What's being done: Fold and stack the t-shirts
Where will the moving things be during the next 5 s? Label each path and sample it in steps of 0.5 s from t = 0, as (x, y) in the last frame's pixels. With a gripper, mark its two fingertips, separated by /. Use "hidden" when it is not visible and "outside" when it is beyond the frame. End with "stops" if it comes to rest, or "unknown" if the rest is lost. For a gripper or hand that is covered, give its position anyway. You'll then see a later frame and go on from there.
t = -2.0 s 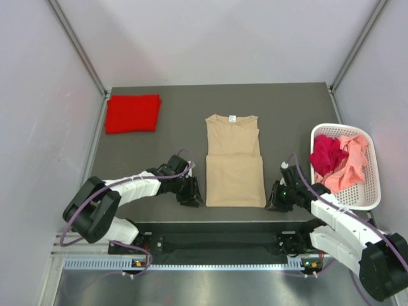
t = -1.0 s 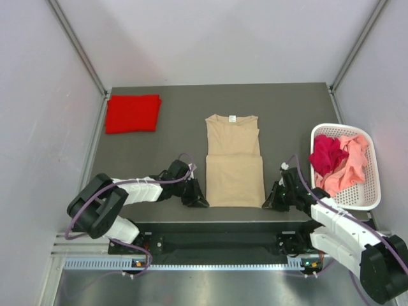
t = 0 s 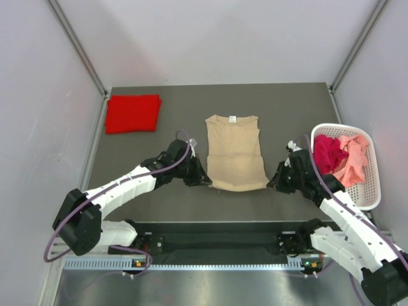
beige t-shirt: (235, 154) (235, 144) (234, 138) (233, 133) stops
robot's left gripper: (211, 183)/(211, 183) (209, 148)/(209, 148) (207, 120)/(207, 120) (208, 109)/(208, 109) (207, 107)/(207, 107) (199, 108)/(203, 105) (209, 138)/(212, 136) (204, 151)/(208, 149) (201, 142)/(205, 140) (213, 149)/(217, 147) (195, 142)/(199, 139)
robot's right gripper: (269, 185)/(269, 185) (268, 151)/(268, 151) (263, 118)/(263, 119) (258, 113)/(258, 113) (256, 107)/(256, 108) (254, 112)/(258, 113) (257, 139)/(261, 141) (257, 155)/(259, 156) (255, 144)/(257, 145) (233, 147)/(234, 147) (247, 140)/(252, 141)

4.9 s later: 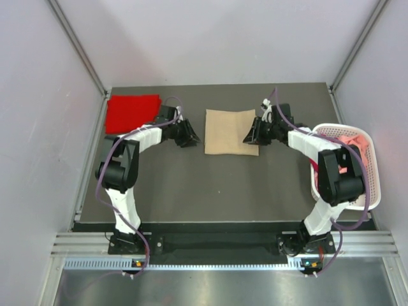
robot's left gripper: (197, 144)/(201, 142) (191, 138)/(195, 135) (192, 143)/(196, 140) (189, 141)/(194, 139) (197, 135)/(201, 132) (200, 131)/(204, 129) (203, 129)/(206, 126) (205, 126)/(208, 123) (206, 117)/(209, 115) (209, 114)/(209, 114) (214, 109)/(214, 109)
robot's right gripper: (244, 141)/(249, 142) (257, 154)/(262, 155) (256, 157)/(256, 157) (249, 161)/(252, 162) (253, 111)/(257, 112) (250, 115)/(254, 115) (251, 109)/(257, 110) (249, 112)/(254, 113) (250, 112)/(253, 112) (252, 113)/(252, 113) (257, 111)/(257, 111)

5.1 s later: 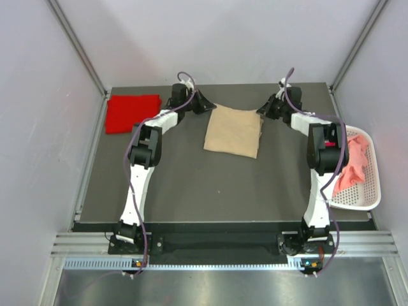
beige t-shirt: (233, 131) (236, 130) (237, 130) (236, 130) (234, 131) (220, 137) (217, 140) (215, 143) stops
robot's left gripper: (215, 107)/(215, 107) (203, 112)/(207, 110) (205, 121)/(209, 119) (204, 124)/(210, 122) (201, 123)/(208, 119) (176, 131)/(182, 127) (179, 136)/(185, 132) (182, 133)/(190, 128) (187, 132)/(193, 128) (190, 131)/(192, 130) (192, 130)/(192, 130)
robot's right gripper: (258, 111)/(258, 112) (264, 117)/(266, 118) (266, 115)/(274, 120) (258, 122)/(266, 126) (257, 121)/(259, 122) (228, 128)/(229, 128) (236, 125)/(238, 126) (240, 123)/(244, 124) (244, 125)/(249, 127) stops

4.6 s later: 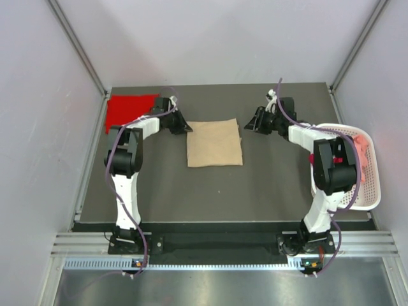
beige t-shirt: (215, 143) (212, 143) (206, 143) (181, 134) (156, 124) (145, 115) (140, 111) (137, 113) (135, 115) stops
robot's left gripper: (192, 131)/(192, 131) (191, 130)/(191, 130) (183, 130)/(183, 130) (160, 115)/(160, 115) (140, 100)/(140, 100) (133, 89)/(133, 89) (122, 81)/(122, 81) (112, 93)/(112, 93) (110, 98)/(110, 98) (106, 101)/(116, 98) (122, 106)/(131, 103)

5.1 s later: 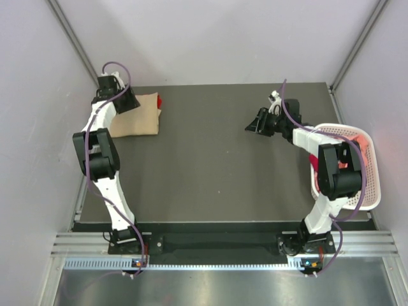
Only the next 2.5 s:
robot's left gripper: (131, 109)/(139, 105) (148, 116)/(154, 112) (164, 121)/(171, 118) (172, 123)/(187, 124) (174, 134)/(186, 134) (176, 138)/(188, 139)
robot's right gripper: (246, 129)/(252, 131) (246, 129)/(251, 131) (250, 129)/(256, 131) (261, 126)/(279, 125) (263, 139)/(281, 140) (261, 146)/(279, 146)

